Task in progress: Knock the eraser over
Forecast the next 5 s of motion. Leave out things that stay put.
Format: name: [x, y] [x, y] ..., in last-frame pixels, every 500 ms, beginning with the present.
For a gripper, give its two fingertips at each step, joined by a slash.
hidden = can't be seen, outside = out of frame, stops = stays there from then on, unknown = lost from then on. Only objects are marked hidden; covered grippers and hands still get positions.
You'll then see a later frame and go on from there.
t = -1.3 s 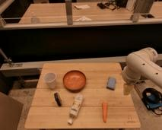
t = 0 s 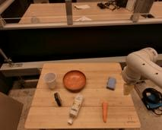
robot's right gripper: [125, 94]/[120, 76] [122, 96]/[117, 78] [120, 98]/[113, 80] [116, 100]/[109, 82] [113, 102]/[105, 84] [109, 104]/[100, 86] [105, 107]/[95, 89] [99, 108]/[88, 91] [92, 109]/[80, 93] [86, 109]/[73, 94] [83, 109]/[70, 94]

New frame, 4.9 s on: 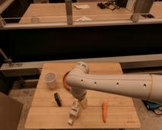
dark rectangular eraser: [58, 99] [58, 99] [58, 99] [58, 99] [58, 99] [58, 99] [57, 100] [53, 102] [51, 104] stops
robot's right gripper: [84, 109]/[70, 94] [81, 108]/[68, 94] [78, 107]/[66, 95] [75, 106]/[64, 96] [72, 104]/[63, 97] [63, 100]/[61, 99] [59, 99]/[57, 98] [57, 97]/[55, 96] [56, 96]/[54, 94] stops

